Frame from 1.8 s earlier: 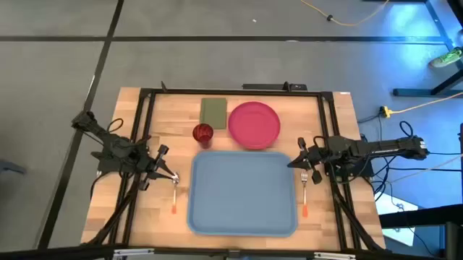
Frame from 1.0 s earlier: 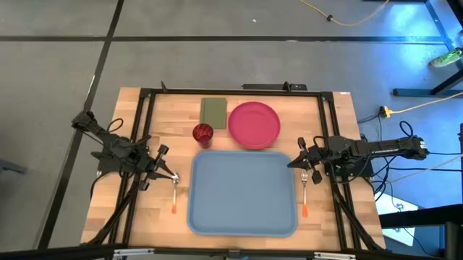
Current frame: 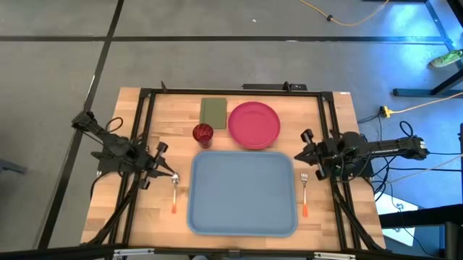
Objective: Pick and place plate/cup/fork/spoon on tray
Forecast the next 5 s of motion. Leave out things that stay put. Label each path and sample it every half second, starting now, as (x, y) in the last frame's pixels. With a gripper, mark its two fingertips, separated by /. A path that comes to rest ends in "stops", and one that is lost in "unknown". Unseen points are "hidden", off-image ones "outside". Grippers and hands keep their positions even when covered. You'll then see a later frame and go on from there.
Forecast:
robot's left gripper: (174, 172)/(173, 175) (163, 145)/(162, 148) (167, 125)/(168, 127) (180, 128)/(180, 130) stops
robot's right gripper: (295, 158)/(295, 157) (296, 143)/(296, 142) (288, 116)/(289, 115) (288, 85)/(289, 85) (279, 89)/(279, 89) (273, 103)/(273, 102) (273, 108)/(273, 108) (267, 113)/(268, 113) (266, 113)/(267, 113) (268, 111)/(271, 110) (270, 109)/(273, 107)

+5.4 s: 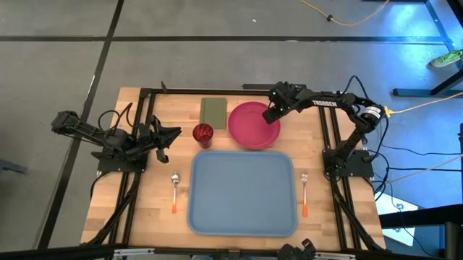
pink plate: (254, 126) (252, 126) (252, 127) (252, 127) (253, 126) (256, 131) (253, 157) (249, 176) (247, 185) (246, 190) (245, 192)
robot's right gripper: (271, 114)/(275, 112) (269, 117)/(272, 115) (270, 116)/(273, 114) (272, 115)/(273, 114) (271, 111)/(271, 111) (276, 105)/(276, 105) (272, 136)/(272, 136) (262, 162)/(262, 162) (259, 164)/(259, 164) stops

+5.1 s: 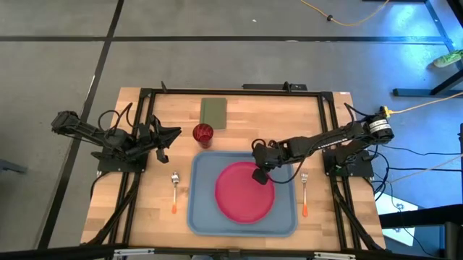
robot's right gripper: (256, 166)/(256, 165) (253, 164)/(255, 161) (227, 143)/(229, 140) (219, 137)/(220, 134) (224, 140)/(225, 137) (236, 146)/(238, 143) (246, 149)/(248, 146) (231, 144)/(232, 141) (210, 132)/(212, 129) (208, 130)/(210, 127) (206, 125)/(209, 121)

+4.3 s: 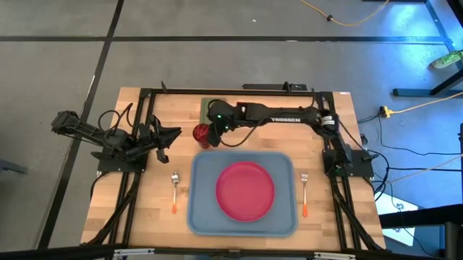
red translucent cup: (203, 135) (203, 135) (203, 135) (204, 136) (205, 137) (205, 136) (207, 149) (209, 163) stops
robot's right gripper: (208, 129)/(210, 126) (206, 127)/(208, 124) (206, 126)/(210, 121) (206, 131)/(210, 126) (207, 133)/(211, 129) (208, 128)/(208, 128) (208, 133)/(208, 132) (208, 155)/(209, 155) (210, 161)/(210, 160) (209, 156)/(209, 155) (208, 157)/(209, 155)

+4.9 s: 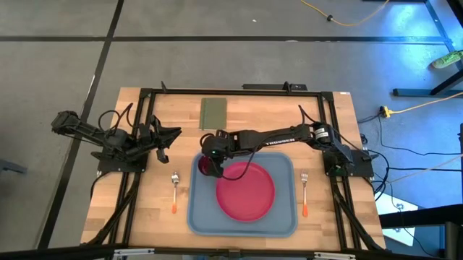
robot's right gripper: (208, 157)/(209, 155) (208, 158)/(209, 155) (208, 159)/(209, 154) (206, 154)/(207, 149) (213, 145)/(215, 140) (246, 144)/(248, 139) (274, 152)/(276, 150) (296, 173)/(298, 172) (302, 184)/(307, 183) (304, 188)/(310, 188) (301, 190)/(307, 190)

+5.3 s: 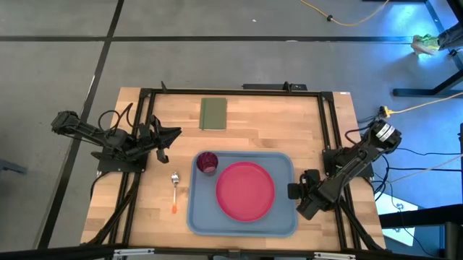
fork with orange handle: hidden hidden hidden hidden (302, 185) (291, 186) (282, 190) stops
robot's right gripper: (302, 190)/(307, 190) (301, 189)/(307, 190) (301, 189)/(305, 189) (303, 188)/(304, 188) (304, 181)/(305, 181) (285, 178)/(286, 178) (280, 187)/(280, 186) (280, 185)/(284, 185) (276, 171)/(280, 169) (282, 137)/(285, 134) (300, 124)/(304, 121)

